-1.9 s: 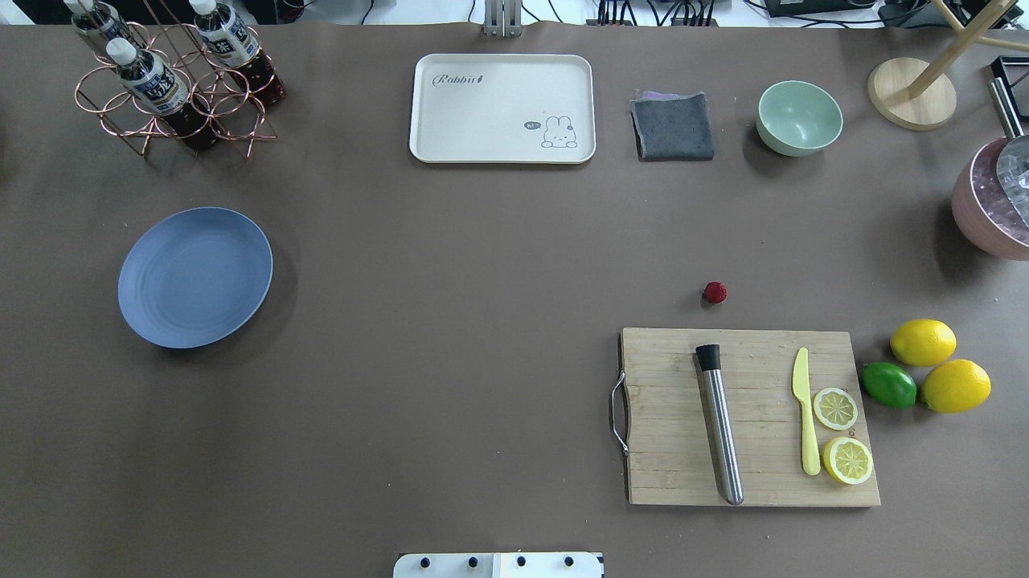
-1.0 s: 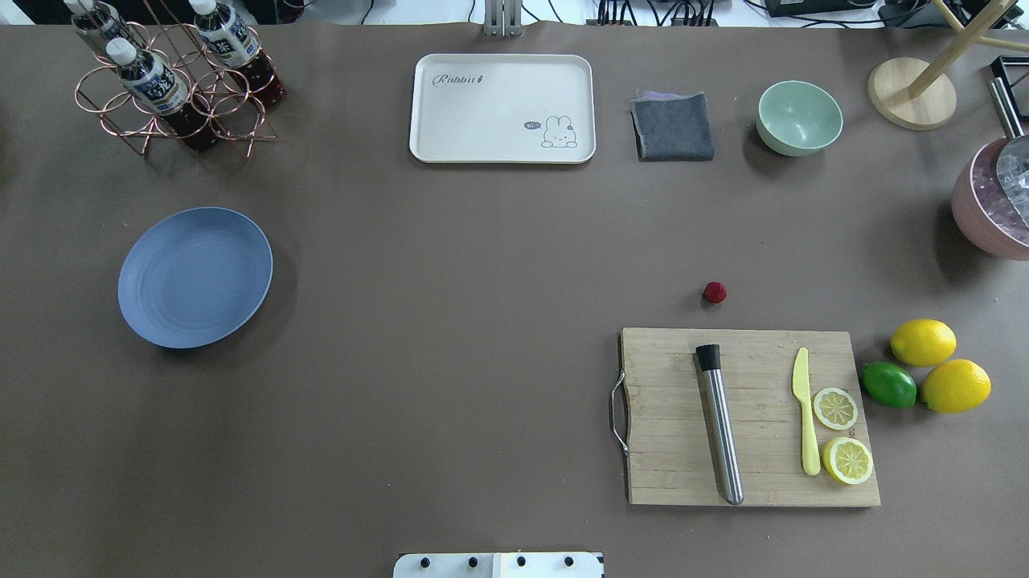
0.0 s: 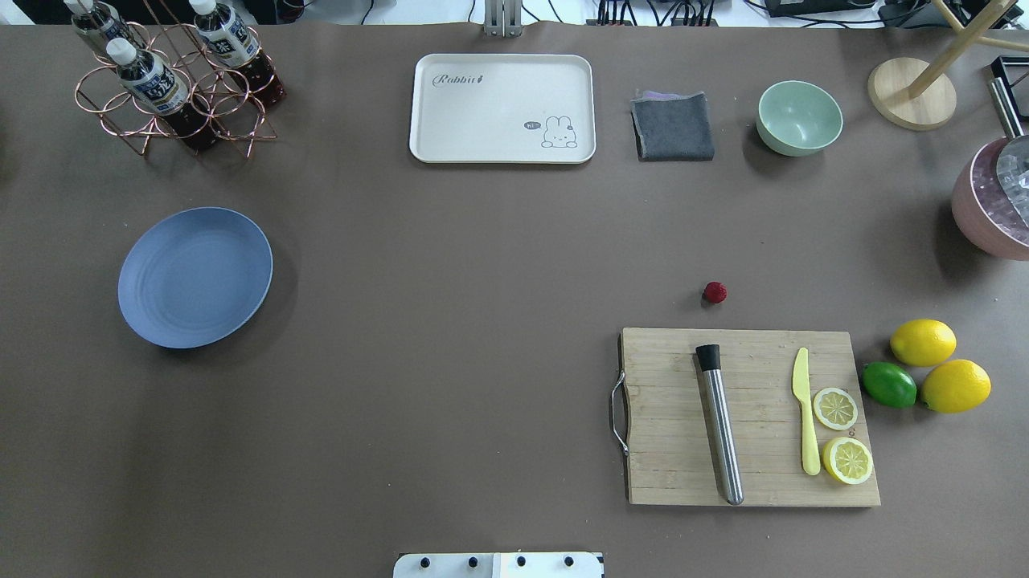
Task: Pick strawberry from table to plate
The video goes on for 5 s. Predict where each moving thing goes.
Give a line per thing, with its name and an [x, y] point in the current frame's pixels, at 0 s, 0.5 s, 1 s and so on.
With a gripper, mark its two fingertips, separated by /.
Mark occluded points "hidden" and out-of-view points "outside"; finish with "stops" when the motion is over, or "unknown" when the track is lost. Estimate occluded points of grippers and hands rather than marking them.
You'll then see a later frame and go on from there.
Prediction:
blue plate: [196, 278] [196, 278] [196, 278] [196, 278] [196, 278] [214, 278] [279, 252] [353, 221] [453, 242] [489, 264] [495, 273]
robot's left gripper: outside outside outside [69, 247]/[114, 247] [120, 270]/[159, 269] [144, 272]/[158, 271] [181, 253]/[182, 253] [278, 229]/[279, 228] [381, 246]/[382, 245] [417, 271]/[419, 271] [421, 275]/[425, 274]
robot's right gripper: outside outside [938, 191]/[1002, 177] [872, 205]/[933, 192] [869, 207]/[929, 194] stops

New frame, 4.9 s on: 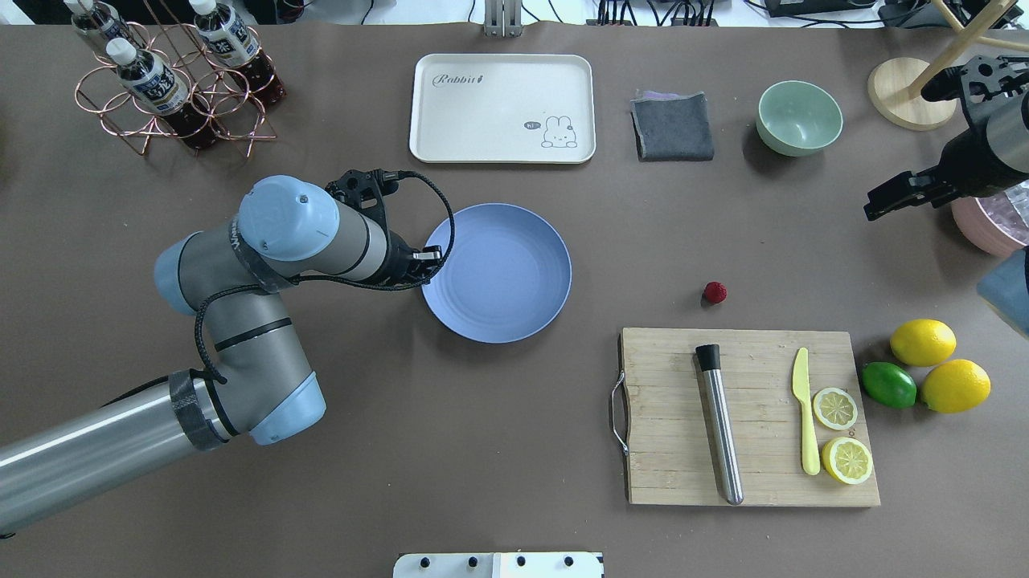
red strawberry: [714, 292] [714, 292] [714, 292] [714, 292] [714, 292] [714, 292] [712, 293] [677, 282] [602, 271] [555, 278] hidden
robot's left gripper: [422, 275]/[424, 275] [362, 250]/[404, 242] [203, 219]/[260, 216] [43, 206]/[101, 212] [12, 200]/[69, 206] [10, 198]/[68, 204] [11, 197]/[69, 204] [3, 196]/[61, 201] outside outside outside
robot's right gripper: [870, 212]/[932, 200] [828, 216]/[889, 206] [730, 236]/[791, 231] [696, 266]/[754, 263] [688, 282]/[740, 281] [691, 288]/[736, 287] [693, 290]/[713, 291] [654, 276]/[675, 277] [587, 265]/[608, 268] [530, 280]/[551, 283] [485, 286]/[505, 289]

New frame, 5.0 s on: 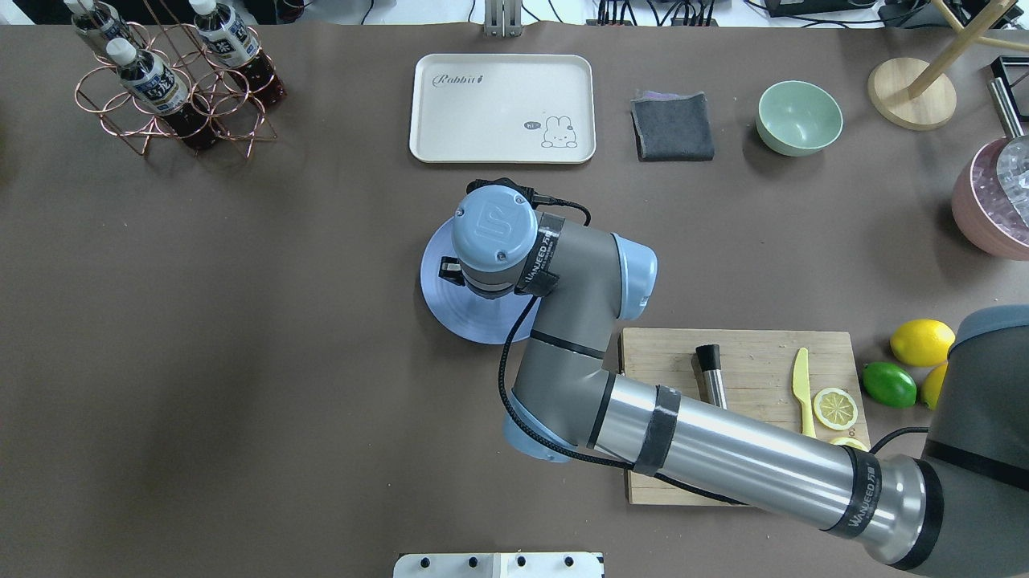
robot's right gripper: [483, 284]/[503, 287] [484, 273]/[503, 276] [493, 271]/[512, 273] [476, 258]/[527, 263] [498, 220]/[557, 227] [662, 164]/[721, 166] [873, 149]/[933, 137] outside outside outside outside

